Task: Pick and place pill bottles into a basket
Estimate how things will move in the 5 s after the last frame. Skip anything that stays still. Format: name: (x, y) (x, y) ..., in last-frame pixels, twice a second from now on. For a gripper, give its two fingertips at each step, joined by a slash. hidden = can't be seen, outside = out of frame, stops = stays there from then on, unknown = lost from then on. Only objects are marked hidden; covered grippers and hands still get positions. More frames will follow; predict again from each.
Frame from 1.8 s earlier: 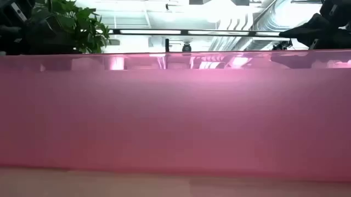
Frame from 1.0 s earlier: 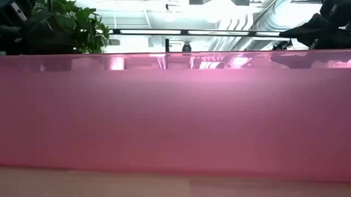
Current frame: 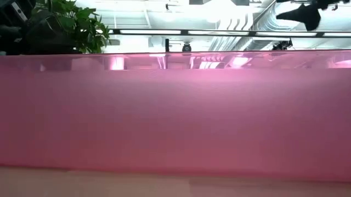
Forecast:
right gripper: (276, 1)/(276, 17) (251, 0)/(253, 14) (228, 27)/(235, 35) (206, 50)/(219, 53) (191, 57)/(206, 61) (178, 65)/(196, 69) (174, 74)/(193, 77) (179, 79)/(199, 82) (177, 97)/(197, 99) (174, 102)/(193, 104) (173, 107)/(192, 109)

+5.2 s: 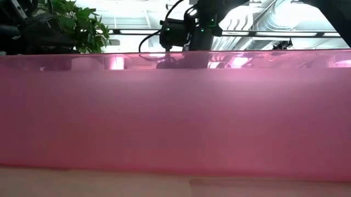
white pill bottle: hidden hidden hidden hidden hidden (172, 48) (170, 18) hidden (223, 44) (235, 64) (239, 67)
right gripper: (173, 109)/(191, 111) (176, 111)/(190, 112) (176, 111)/(189, 112) (175, 106)/(188, 107) (172, 84)/(185, 85) (168, 39)/(181, 42) (166, 7)/(180, 14) outside (210, 32)/(231, 32) (220, 52)/(244, 52) (224, 61)/(250, 60)

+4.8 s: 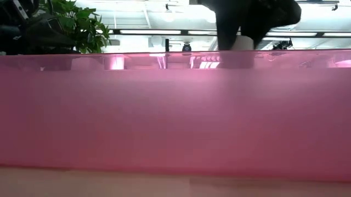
right gripper: (223, 56)/(250, 55) (224, 68)/(250, 67) (226, 79)/(251, 79) (227, 90)/(252, 90) (224, 90)/(256, 90) (212, 66)/(238, 69) (194, 36)/(215, 42) (177, 33)/(196, 39) (173, 71)/(196, 76) (181, 90)/(208, 92) (183, 94)/(212, 96)

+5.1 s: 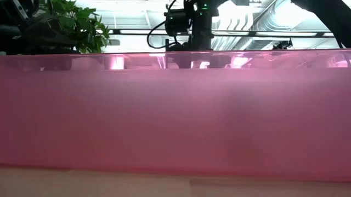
right gripper: (183, 94)/(213, 96) (181, 106)/(209, 108) (179, 117)/(205, 118) (181, 118)/(205, 119) (181, 119)/(203, 120) (182, 119)/(200, 120) (183, 118)/(197, 119) (183, 118)/(196, 119) (182, 115)/(196, 116) (179, 100)/(192, 101) (174, 68)/(187, 70)

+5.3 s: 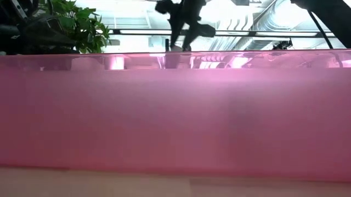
white pill bottle: (173, 59) hidden hidden hidden hidden (259, 58) (256, 81) (256, 86) (257, 86) hidden hidden
right gripper: (172, 48)/(184, 50) outside outside outside outside (249, 37)/(271, 44) (247, 59)/(268, 64) (247, 65)/(268, 70) (248, 65)/(269, 70) (258, 80)/(278, 82) (254, 83)/(277, 85)

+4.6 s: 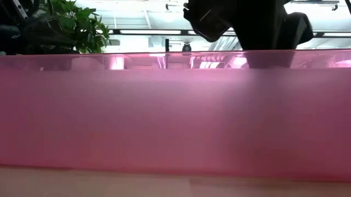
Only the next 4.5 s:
right gripper: (260, 83)/(280, 85) (253, 83)/(276, 85) (247, 83)/(273, 85) (247, 75)/(273, 81) (243, 45)/(267, 64) outside outside outside outside outside

